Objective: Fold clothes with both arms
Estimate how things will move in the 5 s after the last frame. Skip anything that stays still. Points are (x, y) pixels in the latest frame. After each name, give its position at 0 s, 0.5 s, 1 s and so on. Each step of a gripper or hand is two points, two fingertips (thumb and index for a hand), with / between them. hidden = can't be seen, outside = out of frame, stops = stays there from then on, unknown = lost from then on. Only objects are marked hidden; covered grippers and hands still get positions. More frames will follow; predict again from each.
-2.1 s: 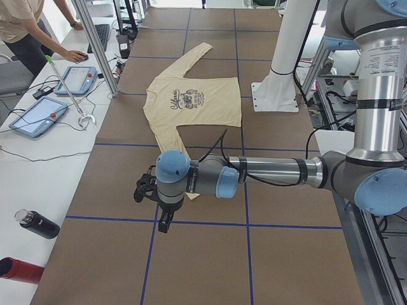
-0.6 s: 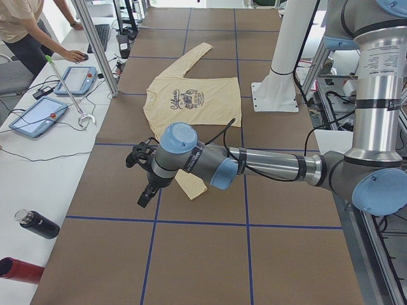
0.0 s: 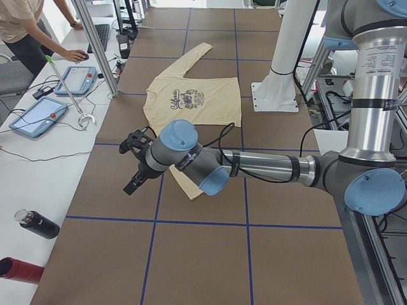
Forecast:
human hand on the left: (82, 53)/(87, 55) (82, 53)/(87, 55) (81, 53)/(86, 55) (74, 52)/(79, 54) (61, 48)/(65, 51) (48, 44)/(51, 48) (42, 42)/(44, 46) (44, 42)/(45, 46) (43, 41)/(44, 46) (40, 41)/(41, 45) (38, 41)/(39, 45)
robot's left gripper: (128, 190)/(145, 173) (128, 188)/(145, 171) (128, 189)/(145, 172) (131, 192)/(148, 174) (134, 194)/(151, 177) (136, 196)/(152, 179) (137, 198)/(154, 180) stops
robot's right gripper: (192, 1)/outside (194, 22)/(192, 17) (200, 34)/(199, 30) (201, 39)/(201, 35) (203, 44)/(202, 40) (204, 45)/(204, 41) (204, 43)/(204, 43) (202, 41)/(202, 41) (192, 42)/(192, 42) (181, 53)/(181, 53) (171, 72)/(171, 72)

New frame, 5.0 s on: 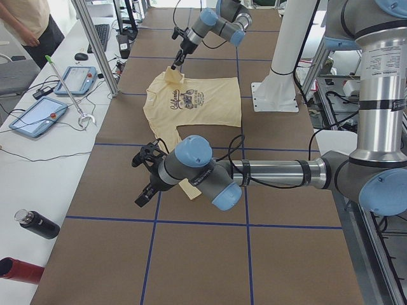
human hand on the left: (38, 41)/(39, 45) (38, 41)/(39, 45) (37, 40)/(39, 45) (37, 40)/(38, 44) (37, 40)/(38, 44) (36, 41)/(37, 46) (35, 43)/(36, 48) (34, 48)/(34, 53) (32, 53)/(32, 58) (35, 55)/(34, 60) (38, 57)/(37, 62)
robot's left gripper: (139, 201)/(155, 183) (139, 202)/(155, 183) (139, 202)/(155, 183) (138, 200)/(154, 182) (144, 196)/(160, 179) (167, 196)/(179, 180) (181, 197)/(193, 182) (190, 194)/(199, 179) (196, 191)/(204, 179) (198, 191)/(203, 183) (199, 192)/(204, 184)
robot's right gripper: (171, 71)/(171, 71) (169, 89)/(169, 89) (168, 98)/(170, 94) (166, 96)/(170, 87) (171, 79)/(174, 69) (181, 50)/(181, 42) (190, 31)/(187, 24) (195, 23)/(191, 17) stops

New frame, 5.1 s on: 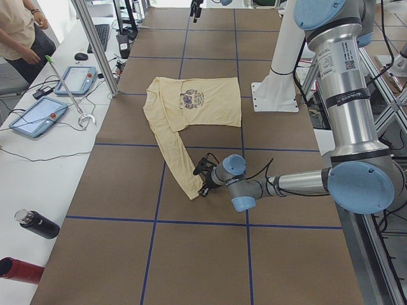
yellow long-sleeve shirt: (188, 111) (188, 111) (188, 111) (188, 109) (189, 107) (189, 105) (190, 104) stops
reacher stick with green handle: (69, 93) (66, 87) (48, 54) (43, 34) (49, 26) (54, 21) (59, 16) (65, 11) (69, 10) (72, 10) hidden
human hand on the left: (39, 58)/(38, 63) (43, 59)/(44, 65) (40, 39)/(43, 44) (40, 25)/(43, 30) (43, 17)/(45, 22) (44, 11)/(46, 16) (29, 18)/(31, 24) (15, 25)/(17, 30) outside outside outside
human hand on the right: (41, 25)/(46, 28) (36, 27)/(40, 31) (38, 28)/(42, 32) outside outside outside outside (61, 6)/(64, 9) (63, 6)/(67, 8) (65, 5)/(69, 8) (68, 6)/(71, 9)
robot's left gripper: (199, 192)/(204, 184) (201, 190)/(203, 187) (201, 180)/(202, 180) (175, 157)/(175, 156) (158, 117)/(158, 117) (155, 86)/(155, 86) (161, 74)/(161, 74) (174, 70)/(175, 70) (173, 69)/(175, 64) (177, 88)/(184, 79) (194, 113)/(200, 101)
robot's right gripper: (194, 23)/(191, 17) (194, 23)/(191, 17) (194, 23)/(190, 17) (194, 23)/(190, 17) (193, 23)/(190, 17) (193, 23)/(190, 17) (193, 23)/(190, 17) (193, 23)/(190, 17) (192, 23)/(189, 17) (190, 36)/(189, 31) (210, 60)/(210, 53)

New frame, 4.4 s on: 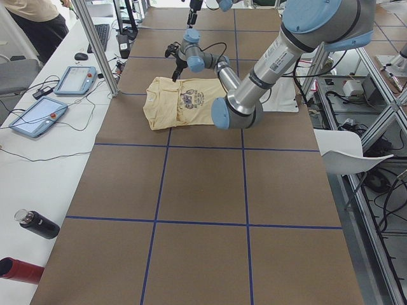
robot's left gripper: (175, 84)/(182, 75) (191, 110)/(198, 99) (215, 127)/(219, 114) (231, 129)/(232, 117) (237, 124)/(238, 117) (237, 124)/(238, 117) (237, 126)/(238, 119) (237, 127)/(238, 120) (237, 126)/(238, 122) (237, 122)/(238, 122) (238, 121)/(238, 120)
robot's right gripper: (190, 33)/(188, 28) (206, 57)/(206, 51) (225, 69)/(224, 62) (227, 70)/(226, 63) (227, 70)/(226, 63) (227, 71)/(227, 64) (227, 71)/(227, 64) (227, 71)/(227, 64) (227, 71)/(227, 64) (227, 73)/(226, 66) (228, 77)/(227, 71)

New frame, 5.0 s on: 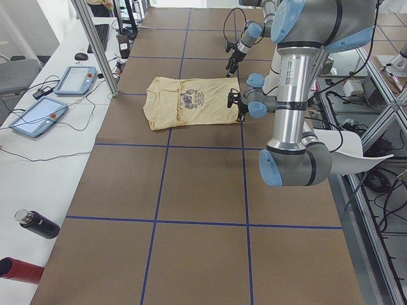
yellow long-sleeve shirt: (191, 102) (191, 102) (191, 102) (191, 102) (191, 102) (191, 102) (191, 102) (191, 102) (197, 102) (204, 101) (210, 101)
robot's left gripper: (238, 121)/(238, 120) (238, 121)/(238, 120) (238, 121)/(238, 121) (238, 121)/(238, 121) (238, 121)/(238, 121) (238, 121)/(238, 121) (238, 121)/(238, 121) (238, 120)/(238, 120) (240, 112)/(240, 112) (253, 89)/(253, 89) (251, 95)/(251, 94)
robot's right gripper: (228, 77)/(227, 70) (231, 78)/(231, 74) (233, 77)/(233, 74) (236, 78)/(236, 75) (238, 79)/(238, 76) (237, 79)/(237, 77) (236, 79)/(236, 78) (235, 79)/(235, 78) (233, 74)/(233, 74) (246, 53)/(246, 53) (243, 54)/(243, 54)

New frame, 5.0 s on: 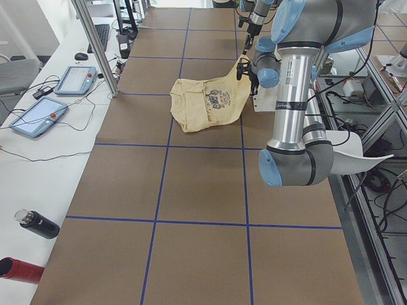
yellow long-sleeve shirt: (211, 101) (205, 102) (200, 103) (196, 104) (196, 105) stops
robot's left gripper: (252, 94)/(252, 94) (221, 103)/(221, 103) (204, 98)/(204, 98) (196, 103)/(196, 103) (183, 115)/(183, 115) (177, 123)/(177, 122) (175, 123)/(175, 123) (171, 123)/(173, 118) (176, 121)/(182, 110) (199, 129)/(202, 116) (211, 127)/(213, 119)
robot's right gripper: (244, 53)/(244, 53) (215, 62)/(215, 62) (201, 56)/(201, 56) (193, 58)/(193, 58) (183, 70)/(183, 70) (180, 75)/(180, 75) (178, 73)/(178, 73) (177, 73)/(178, 70) (177, 68)/(179, 60) (182, 58)/(183, 51) (183, 57)/(183, 50)

